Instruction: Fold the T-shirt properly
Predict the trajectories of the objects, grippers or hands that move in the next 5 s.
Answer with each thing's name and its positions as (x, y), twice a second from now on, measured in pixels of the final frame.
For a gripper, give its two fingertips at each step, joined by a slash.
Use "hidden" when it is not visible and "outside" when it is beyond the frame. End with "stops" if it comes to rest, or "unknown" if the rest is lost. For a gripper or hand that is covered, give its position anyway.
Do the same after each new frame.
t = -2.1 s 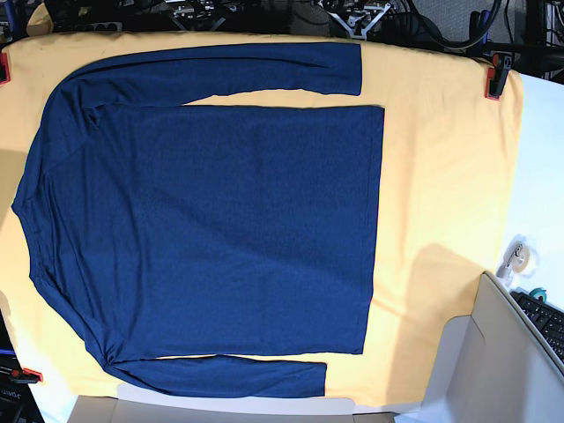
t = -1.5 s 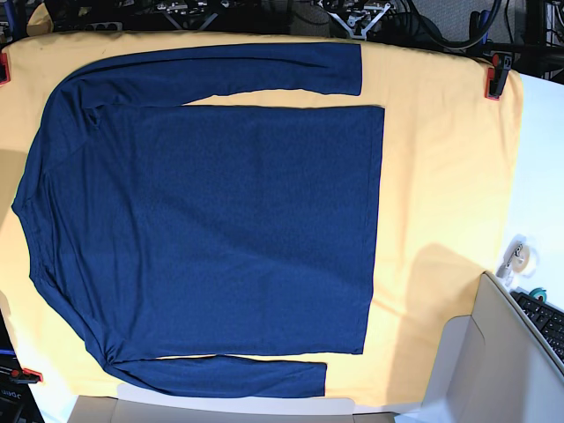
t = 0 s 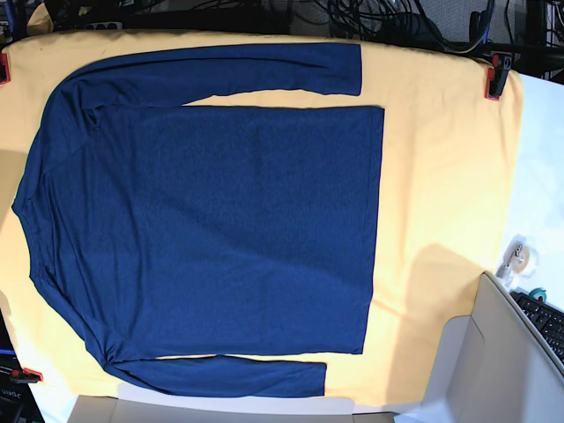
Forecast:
dark blue long-sleeved T-shirt: (206, 220) (206, 220) (206, 220) (206, 220) (206, 220) (206, 220) (206, 220) (206, 220) (206, 220) (206, 229) (207, 241)
robot's left gripper: outside outside (327, 29)/(315, 22) (357, 80)/(343, 76) (358, 71)/(344, 67) (373, 72)/(359, 73) (378, 73)/(366, 76) (359, 48)/(347, 50) (335, 52)/(335, 52) (324, 71)/(324, 71) (361, 161)/(361, 161)
robot's right gripper: outside (112, 9)/(112, 9) (85, 55)/(85, 55) (69, 77)/(59, 68) (80, 89)/(75, 78) (104, 89)/(104, 88) (107, 89)/(106, 88) (107, 89)/(106, 88) (106, 89)/(106, 88) (100, 113)/(99, 113) (91, 158)/(90, 157)

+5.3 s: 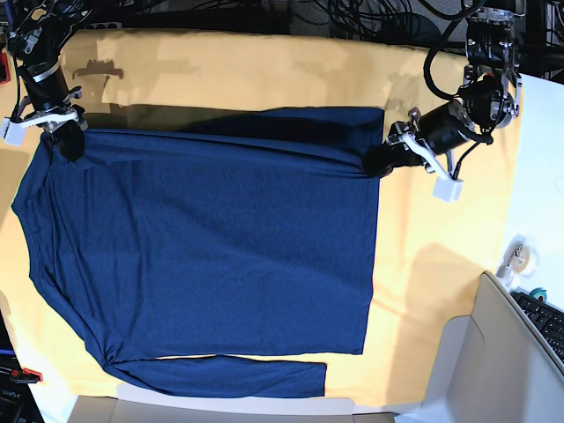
robot's left gripper: (369, 159)/(369, 159) (377, 145)/(368, 145) (377, 145)/(368, 145) (378, 145)/(369, 145) (379, 138)/(369, 138) (379, 140)/(370, 140) (392, 142)/(384, 143) (378, 129)/(369, 132) (365, 127)/(356, 128) (362, 120)/(352, 120) (333, 117)/(323, 115)
robot's right gripper: (82, 152)/(81, 152) (93, 147)/(81, 139) (92, 136)/(80, 126) (62, 124)/(55, 108) (60, 124)/(57, 100) (46, 153)/(46, 129) (68, 168)/(66, 148) (73, 153)/(73, 152) stops

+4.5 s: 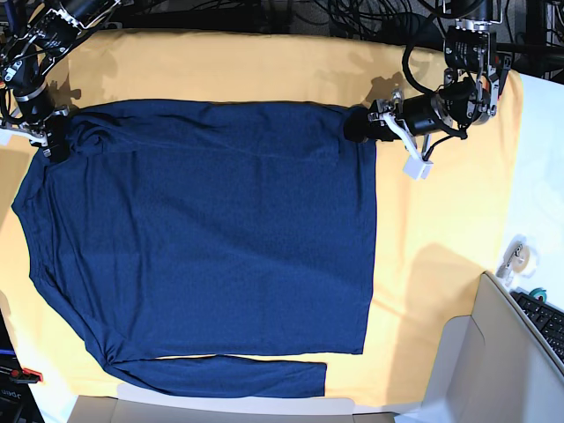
dark blue long-sleeved T-shirt: (205, 241) (203, 241) (203, 246) (203, 269) (204, 280) (204, 278) stops
robot's left gripper: (362, 120)/(352, 120) (333, 117)/(323, 115) (333, 117)/(332, 116) (352, 193)/(351, 192) (361, 209)/(359, 209) (366, 202)/(364, 202) (373, 196)/(364, 198) (373, 195)/(363, 197) (372, 194)/(363, 195) stops
robot's right gripper: (72, 154)/(72, 152) (72, 154)/(72, 152) (73, 156)/(72, 154) (55, 207)/(54, 205) (67, 230)/(66, 228) (74, 221)/(74, 220) (71, 233)/(65, 211) (42, 236)/(33, 214) (45, 206)/(45, 182) (50, 230)/(53, 206) (54, 221)/(55, 211)

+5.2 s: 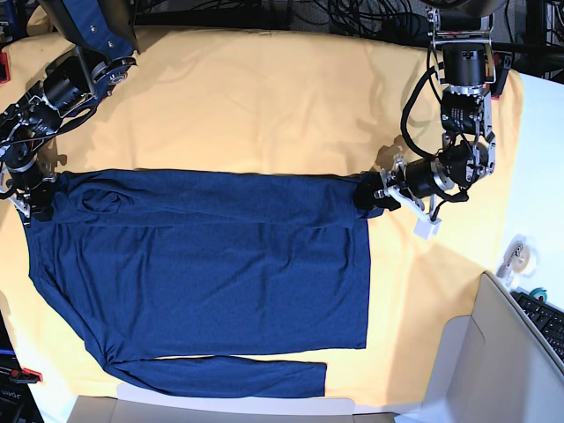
dark blue long-sleeved T-shirt: (203, 276) (203, 276) (203, 276) (202, 272) (200, 260) (200, 224) (197, 184) (194, 168) stops
robot's left gripper: (365, 194)/(356, 197) (359, 197)/(350, 201) (335, 197)/(334, 197) (350, 186)/(349, 186) (368, 172)/(367, 172) (396, 123)/(395, 123) (419, 73)/(418, 72) (392, 55)/(391, 54) (384, 111)/(383, 110) (394, 95)/(385, 91) (431, 112)/(421, 108)
robot's right gripper: (54, 221)/(55, 210) (54, 220)/(55, 210) (60, 212)/(60, 210) (55, 201)/(55, 199) (35, 198)/(34, 196) (8, 146)/(8, 144) outside (7, 99)/(7, 97) (26, 114)/(26, 112) (40, 100)/(40, 98) (39, 101)/(39, 87)

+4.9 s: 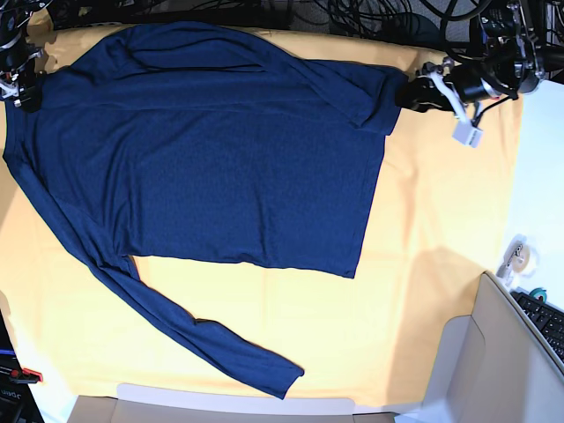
robot's left gripper: (421, 106)/(411, 103) (439, 100)/(428, 96) (434, 93)/(423, 89) (423, 90)/(412, 85) (418, 89)/(407, 85) stops
robot's right gripper: (40, 105)/(40, 90) (34, 75)/(34, 61) (29, 74)/(28, 60) (71, 57)/(67, 44) (131, 58)/(124, 47) (130, 43)/(121, 33) (139, 32)/(129, 22) (150, 38)/(142, 31) (166, 63)/(166, 63) (173, 28)/(166, 24) (158, 25)/(151, 20)

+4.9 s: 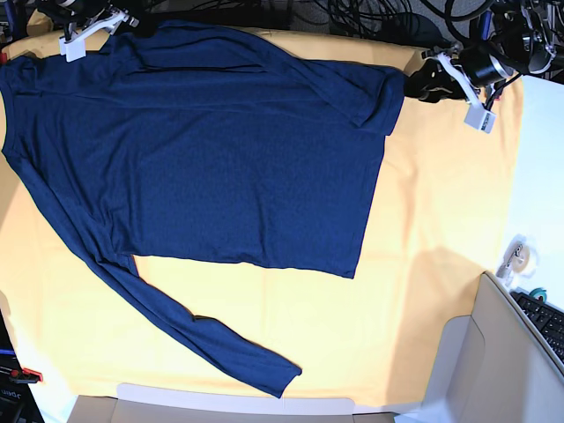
dark blue long-sleeved T-shirt: (190, 168) (190, 168) (190, 168) (190, 168) (190, 168) (190, 168) (190, 168) (190, 168) (190, 170) (190, 178) (190, 180)
robot's right gripper: (159, 26)/(152, 22) (157, 17)/(150, 12) (154, 15)/(147, 10) (148, 14)/(142, 9) (140, 24)/(134, 18) (140, 28)/(130, 20) (169, 36)/(158, 29) (170, 33)/(170, 32) (187, 40)/(186, 40) (187, 91)/(187, 90) (188, 109)/(187, 108)

